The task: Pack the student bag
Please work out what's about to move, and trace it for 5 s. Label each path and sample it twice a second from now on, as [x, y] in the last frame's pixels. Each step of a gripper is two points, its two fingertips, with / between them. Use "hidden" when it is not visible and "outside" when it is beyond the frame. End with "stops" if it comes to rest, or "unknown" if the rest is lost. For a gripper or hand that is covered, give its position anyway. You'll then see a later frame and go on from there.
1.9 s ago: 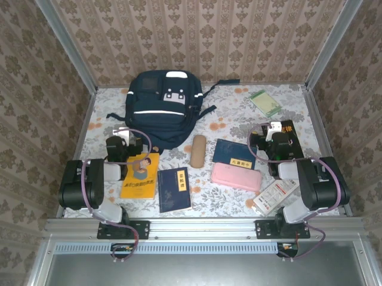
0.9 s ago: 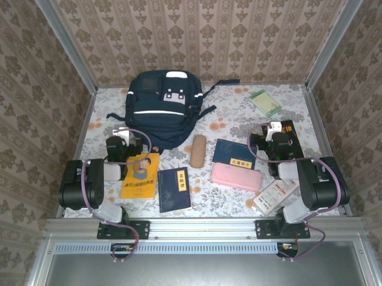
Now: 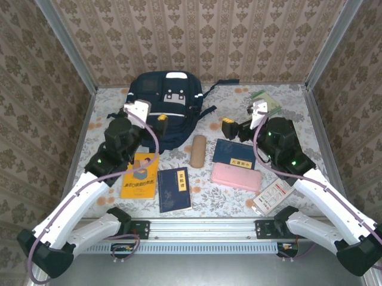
navy backpack: [164, 110] [164, 110] [164, 110] [172, 110] [184, 110] [194, 111] [196, 111] [196, 111] [195, 110] [197, 110] [202, 107]
tan glasses case: [198, 151] [198, 151] [198, 151] [199, 152] [206, 154] [215, 158] stops
blue book with yellow label: [235, 154] [235, 154] [235, 154] [235, 154] [240, 156] [249, 159] stops
robot's left gripper: [136, 107]/[162, 115] [105, 132]/[126, 123] [122, 136]/[137, 126] [144, 133]/[148, 129] [174, 137]/[176, 135] [183, 136]/[194, 129] [152, 135]/[164, 127] [150, 137]/[163, 130] [152, 138]/[164, 131] [148, 135]/[161, 128] [160, 129]/[171, 128]
robot's right gripper: [225, 118]/[248, 109] [219, 121]/[238, 123] [195, 131]/[212, 136] [202, 127]/[216, 133] [212, 123]/[226, 130] [219, 125]/[228, 132] [207, 120]/[215, 128] [208, 123]/[216, 131] [209, 125]/[212, 128] [211, 120]/[211, 120] [218, 101]/[218, 102]

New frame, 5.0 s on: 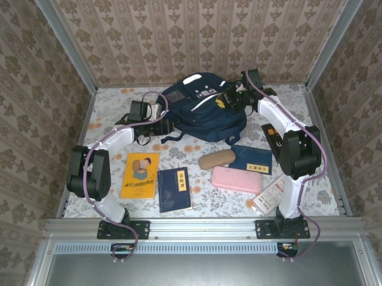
navy backpack: [202, 107] [202, 107] [202, 107] [202, 106] [202, 106] [201, 107] [201, 107] [199, 108] [195, 110] [191, 111] [189, 112]
robot's left gripper: [161, 129]/[171, 127] [170, 123]/[177, 123] [170, 124]/[176, 124] [171, 126]/[177, 126] [174, 126]/[179, 125] [178, 128]/[178, 128] [177, 130]/[177, 130] [181, 133]/[181, 133] [189, 138]/[189, 138] [194, 145]/[194, 145] [196, 146]/[196, 146]
robot's right gripper: [218, 101]/[218, 101] [218, 98]/[218, 99] [218, 95]/[218, 96] [217, 93]/[217, 93] [217, 93]/[217, 94] [217, 93]/[217, 94] [217, 95]/[217, 95] [216, 100]/[216, 101] [213, 105]/[214, 105] [207, 113]/[208, 114] [212, 108]/[218, 113]

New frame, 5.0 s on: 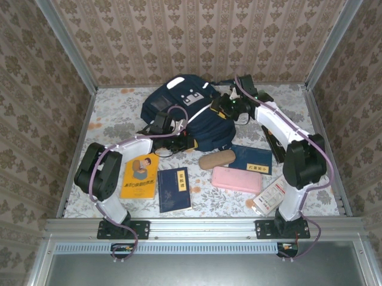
robot's left gripper: [196, 146]/[196, 146] [200, 144]/[200, 144] [199, 143]/[199, 143] [200, 144]/[200, 144] [201, 143]/[201, 143] [199, 149]/[202, 144] [188, 150]/[193, 145] [153, 149]/[158, 143] stops
robot's right gripper: [212, 108]/[217, 113] [202, 147]/[204, 145] [204, 157]/[206, 152] [202, 151]/[203, 147] [202, 148]/[204, 145] [200, 148]/[203, 142] [208, 144]/[215, 138] [194, 147]/[202, 150] [192, 155]/[203, 163] [190, 148]/[199, 156] [189, 146]/[196, 151]

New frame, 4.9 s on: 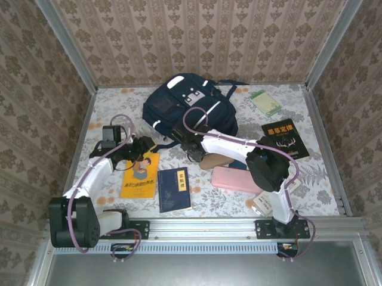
robot's left gripper: [152, 150]/[156, 144] [152, 150]/[156, 144] [152, 150]/[156, 144] [154, 153]/[158, 146] [164, 149]/[171, 140] [170, 148]/[176, 141] [165, 144]/[170, 136] [175, 143]/[179, 136] [177, 140]/[178, 139] [177, 142]/[178, 141] [176, 143]/[176, 142]
robot's right gripper: [189, 147]/[196, 153] [190, 144]/[195, 148] [194, 149]/[194, 149] [192, 149]/[193, 149] [185, 149]/[186, 149] [183, 147]/[183, 147] [182, 147]/[182, 147] [182, 149]/[182, 149] [190, 152]/[190, 152] [194, 153]/[194, 153] [196, 153]/[196, 153]

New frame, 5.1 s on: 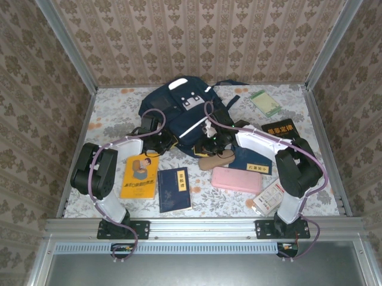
robot's left gripper: [175, 143]/[176, 142] [171, 142]/[172, 142] [173, 142]/[173, 141] [173, 140]/[173, 140] [172, 140]/[172, 140] [171, 139]/[171, 138] [172, 134]/[173, 134] [172, 134]/[173, 134] [173, 134]/[174, 134] [174, 136]/[175, 135] [172, 138]/[172, 137]
robot's right gripper: [195, 153]/[198, 154] [202, 147]/[208, 148] [185, 152]/[199, 144] [184, 152]/[196, 143] [213, 144]/[224, 140] [193, 157]/[204, 147] [191, 159]/[196, 148] [191, 146]/[192, 143] [195, 143]/[195, 143] [200, 144]/[201, 143] [207, 145]/[207, 145]

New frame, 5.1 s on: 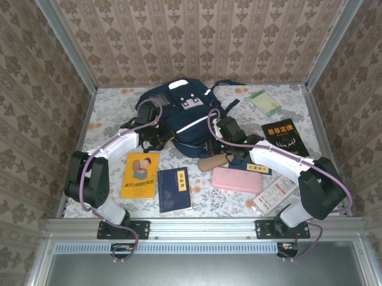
robot's left gripper: [171, 137]/[172, 137] [170, 139]/[171, 138] [169, 139]/[170, 138] [155, 130]/[163, 127] [154, 148]/[162, 138] [163, 151]/[169, 141] [167, 147]/[167, 147] [161, 143]/[161, 143] [157, 140]/[157, 140] stops
robot's right gripper: [209, 145]/[209, 145] [218, 144]/[218, 144] [224, 138]/[224, 138] [205, 142]/[206, 142] [190, 143]/[190, 143] [186, 144]/[186, 144] [186, 145]/[187, 145] [191, 148]/[191, 148] [200, 144]/[200, 144] [213, 136]/[214, 136] [218, 128]/[218, 128]

